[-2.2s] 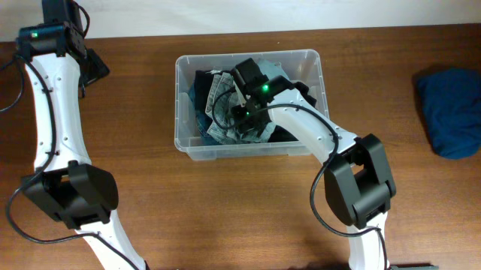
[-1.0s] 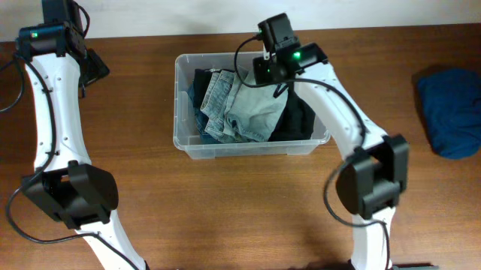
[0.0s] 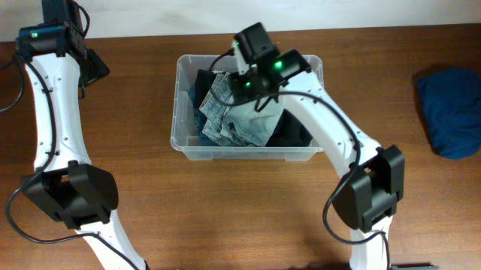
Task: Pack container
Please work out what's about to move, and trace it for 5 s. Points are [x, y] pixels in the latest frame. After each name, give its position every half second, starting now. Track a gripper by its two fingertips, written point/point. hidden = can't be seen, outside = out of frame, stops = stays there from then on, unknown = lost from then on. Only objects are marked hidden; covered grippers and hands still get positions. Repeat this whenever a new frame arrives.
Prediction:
robot's right gripper: [239, 88]/[239, 88] [231, 112]/[231, 112] [234, 110]/[235, 110] [326, 74]/[332, 73] [432, 99]/[447, 106] [465, 109]/outside [470, 124]/outside [468, 124]/outside [459, 108]/outside [442, 94]/[473, 112] [450, 88]/outside

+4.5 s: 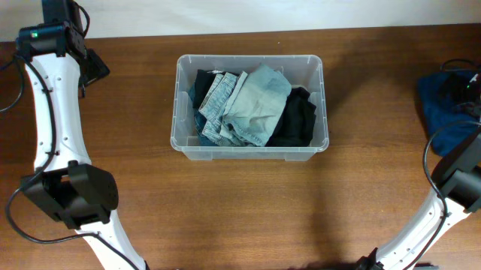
dark blue garment: [453, 113] [453, 113] [453, 113] [452, 114] [451, 116] [420, 100] [404, 105] [401, 107] [401, 111] [410, 84] [352, 71]
robot's right gripper: [442, 94]/[473, 112] [450, 88]/outside [445, 102]/[474, 120] [453, 112]/[458, 115] [452, 117]/[453, 117] [423, 91]/[423, 91] [392, 104]/[423, 117] [386, 116]/[417, 129] [397, 123]/[398, 124] [417, 90]/[418, 90] [352, 58]/[353, 58]

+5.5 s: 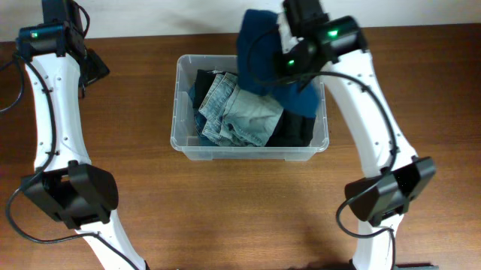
dark blue garment: [276, 63] [267, 78] [268, 90] [269, 97] [268, 98] [268, 98] [271, 103] stops
robot's right gripper: [283, 73]/[284, 73] [271, 102]/[278, 99] [259, 97]/[287, 87] [273, 73]/[273, 73] [264, 98]/[265, 98] [265, 102]/[265, 102] [266, 75]/[266, 75] [261, 72]/[261, 72] [257, 93]/[264, 92] [272, 77]/[272, 77] [281, 102]/[281, 102]

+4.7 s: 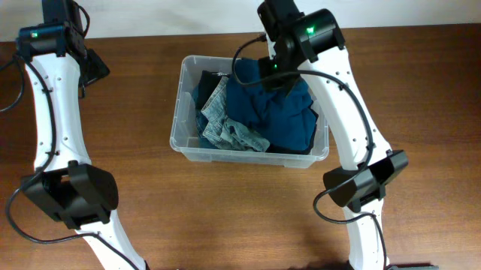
robot's right gripper: [279, 85]/[279, 85] [280, 115]/[280, 115] [288, 111]/[288, 111] [335, 117]/[335, 117] [378, 161]/[378, 161] [387, 224]/[388, 224] [366, 247]/[409, 241] [366, 247]/[409, 241] [377, 219]/[420, 215] [352, 164]/[389, 164] [339, 157]/[379, 155]

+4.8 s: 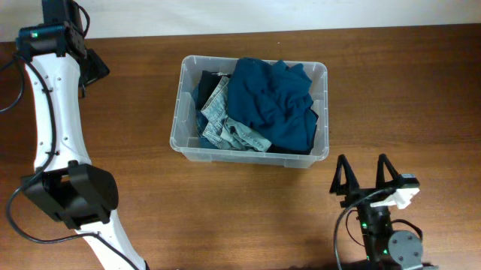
robot's left gripper: [54, 98]/[91, 76] [54, 98]/[91, 76] [54, 98]/[91, 76] [54, 98]/[91, 76] [54, 98]/[91, 76] [41, 86]/[90, 55] outside/[10, 188] outside/[27, 253] outside/[80, 253] [80, 197]/[121, 175] [106, 165]/[146, 156]
robot's right gripper: [343, 155]/[379, 155] [337, 161]/[377, 158] stops

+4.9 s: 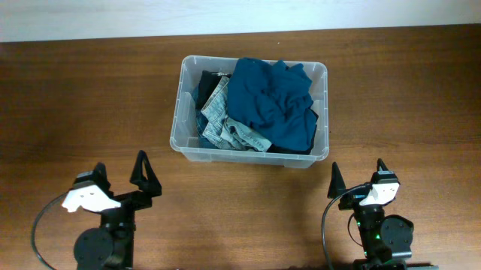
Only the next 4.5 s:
robot's left gripper: [104, 167]/[142, 155] [115, 166]/[156, 163] [116, 171]/[157, 167] [120, 176]/[161, 173] stops

